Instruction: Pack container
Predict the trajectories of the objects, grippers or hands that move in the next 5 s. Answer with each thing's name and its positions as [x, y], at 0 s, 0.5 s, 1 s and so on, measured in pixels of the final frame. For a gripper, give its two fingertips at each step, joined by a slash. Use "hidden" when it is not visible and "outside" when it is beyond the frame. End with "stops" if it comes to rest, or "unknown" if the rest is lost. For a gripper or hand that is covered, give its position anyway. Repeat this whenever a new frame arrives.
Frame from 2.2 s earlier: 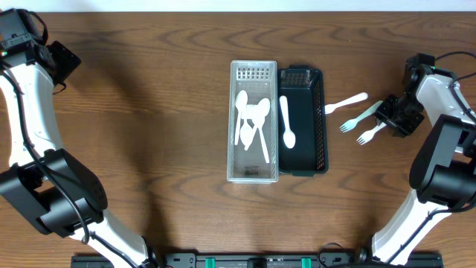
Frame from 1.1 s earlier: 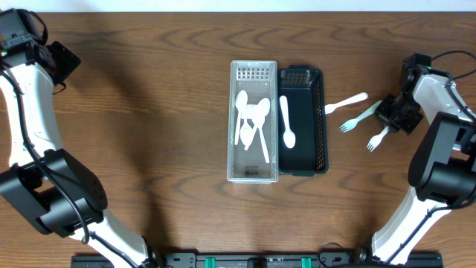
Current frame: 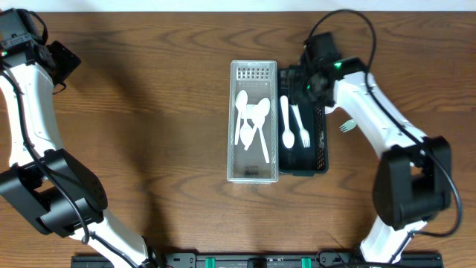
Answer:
mint green plastic fork: [361, 117] [361, 117] [361, 117] [361, 117] [364, 119] [329, 119] [295, 119] [305, 121] stops
white plastic fork: [344, 103] [344, 103] [344, 103] [344, 103] [344, 103] [344, 103] [344, 103] [344, 103] [344, 104] [347, 111] [352, 110]
robot's right gripper: [290, 97]/[311, 98] [386, 88]/[404, 100] [368, 105]/[384, 117] [361, 114]/[369, 119] [366, 117]/[366, 117] [345, 54]/[345, 54] [292, 100]/[307, 101] [371, 71]/[387, 82] [356, 93]/[368, 108] [350, 102]/[355, 108] [358, 110]/[361, 112]

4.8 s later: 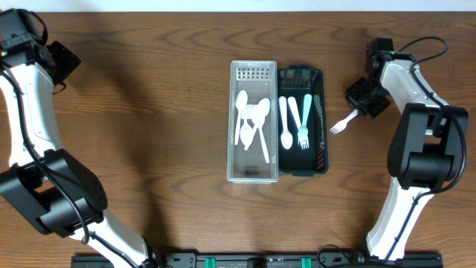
white plastic fork: [350, 117] [347, 99] [312, 89] [287, 119] stops
robot's left gripper: [38, 91]/[65, 63] [38, 91]/[65, 63] [38, 91]/[65, 63] [38, 91]/[65, 63] [38, 91]/[65, 63] [38, 91]/[65, 63] [38, 91]/[65, 63] [35, 84]/[66, 57] [18, 64]/[74, 39] [41, 128]/[95, 107] [87, 139]/[128, 124]
robot's right gripper: [356, 111]/[358, 113] [353, 74]/[356, 76] [310, 77]/[314, 78] [292, 73]/[317, 75] [365, 51]/[400, 64] [383, 53]/[417, 68] stops

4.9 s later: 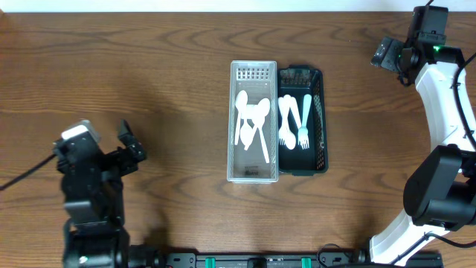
robot's left gripper: [80, 137]/[123, 120] [90, 152]/[130, 138] [104, 163]/[141, 150] [108, 165]/[144, 152] stops
robot's right gripper: [383, 53]/[417, 68] [383, 53]/[417, 68] [383, 53]/[417, 68] [383, 53]/[417, 68] [383, 53]/[417, 68] [383, 53]/[417, 68] [389, 58]/[426, 73] [429, 64]/outside [404, 149]/[438, 174] [379, 163]/[409, 185] [378, 163]/[410, 183]

